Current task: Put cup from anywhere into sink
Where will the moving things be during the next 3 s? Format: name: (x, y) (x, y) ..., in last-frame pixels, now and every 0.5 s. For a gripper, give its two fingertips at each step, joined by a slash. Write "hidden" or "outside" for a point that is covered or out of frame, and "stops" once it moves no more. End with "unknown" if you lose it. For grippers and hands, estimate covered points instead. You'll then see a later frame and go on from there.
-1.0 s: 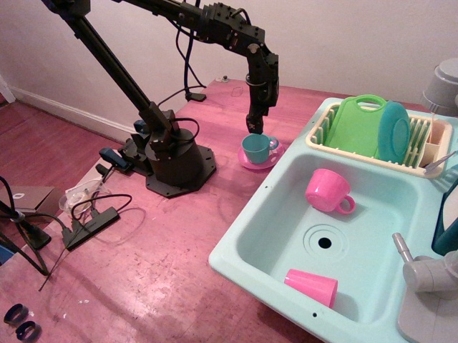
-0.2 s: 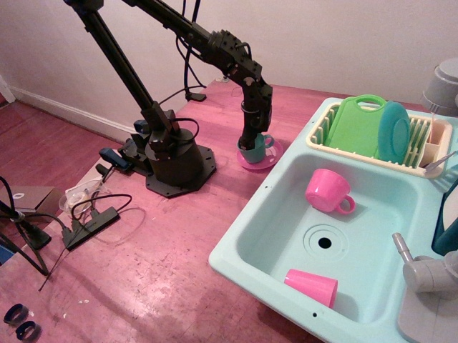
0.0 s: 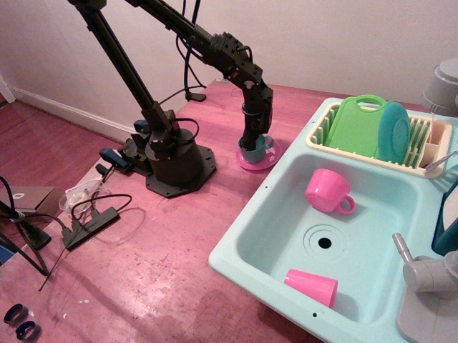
teal cup: (255, 149) (261, 135) (267, 121) (307, 115) (331, 155) (337, 197) (344, 238)
pink cup with handle: (328, 191) (328, 191) (328, 191) (328, 191) (330, 194) (354, 207) (378, 220)
black robot gripper: (243, 149)/(250, 150) (251, 133)/(260, 134) (258, 117)/(270, 117) (295, 108)/(312, 109) (316, 148)/(337, 149) (320, 179)/(341, 181) (323, 210)/(344, 214)

